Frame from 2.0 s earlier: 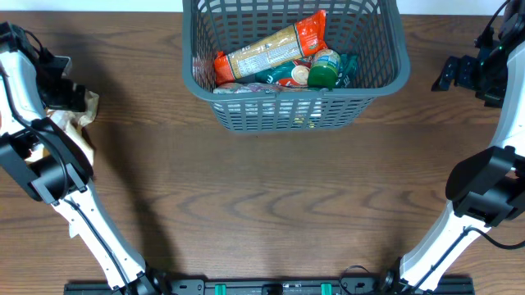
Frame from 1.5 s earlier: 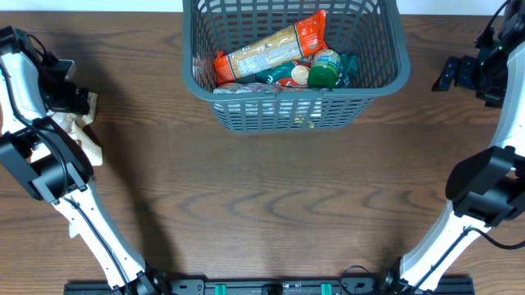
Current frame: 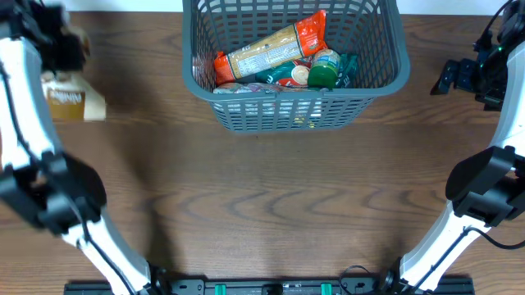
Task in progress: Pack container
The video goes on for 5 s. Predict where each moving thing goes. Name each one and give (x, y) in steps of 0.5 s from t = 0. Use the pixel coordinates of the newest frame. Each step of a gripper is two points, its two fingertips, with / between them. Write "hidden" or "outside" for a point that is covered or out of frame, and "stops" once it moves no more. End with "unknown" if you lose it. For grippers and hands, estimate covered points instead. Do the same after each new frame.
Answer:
cream and brown food pouch: (68, 80) (208, 25) (261, 43) (256, 62) (252, 58) stops
robot's left gripper: (62, 52)/(80, 51) outside/(236, 3) (280, 24)/(282, 41) (261, 46)/(267, 71) outside/(261, 32) (44, 55)/(112, 67) (20, 167)/(87, 148) (68, 206)/(119, 185) (65, 200)/(106, 175) (66, 206)/(101, 180) (59, 206)/(94, 180)

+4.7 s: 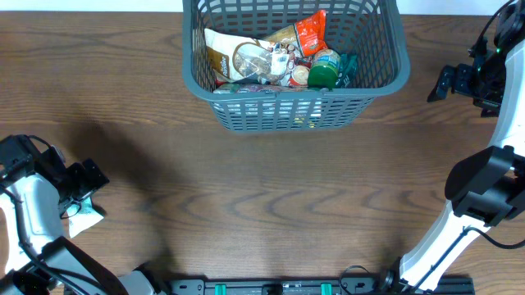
small light teal packet: (79, 206) (79, 206) (79, 206) (79, 206) (89, 200) (114, 176) (192, 90) (271, 3) (290, 54) (285, 75) (284, 76)
robot's left gripper: (66, 203)/(101, 179) (53, 208)/(87, 181) (62, 209)/(96, 185) (71, 206)/(101, 185) (84, 199)/(93, 193) (95, 177)/(98, 174) (120, 32)/(126, 33) outside (285, 46)/(286, 50) (279, 34)/(288, 76) (177, 1)/(222, 33)
robot's right gripper: (436, 100)/(479, 113) (436, 100)/(479, 114) (436, 101)/(479, 115) (436, 102)/(479, 115) (436, 102)/(479, 115) (436, 103)/(480, 116) (436, 106)/(479, 118) (436, 107)/(479, 119) (436, 107)/(479, 119) (436, 106)/(479, 119) (429, 37)/(473, 46)

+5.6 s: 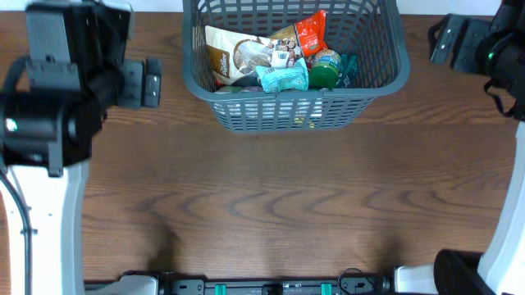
robot's left gripper: (91, 62)/(152, 73) (111, 143)/(164, 150) (103, 177)/(158, 180) (103, 177)/(157, 180) (103, 177)/(157, 180) (103, 178)/(157, 180) (103, 178)/(157, 180) (103, 178)/(157, 180) (103, 178)/(157, 180) (103, 178)/(157, 180) (106, 182)/(160, 183)
robot's right gripper: (437, 35)/(496, 45) (381, 124)/(435, 126) (373, 173)/(422, 173) (374, 178)/(423, 179) (388, 180)/(438, 185) (384, 168)/(429, 172) (373, 167)/(416, 169) stops

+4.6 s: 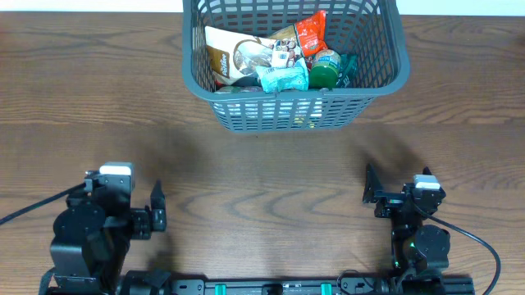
robot's left gripper: (103, 181)/(158, 184) (110, 174)/(163, 175) (117, 156)/(166, 155) (125, 167)/(171, 164) stops

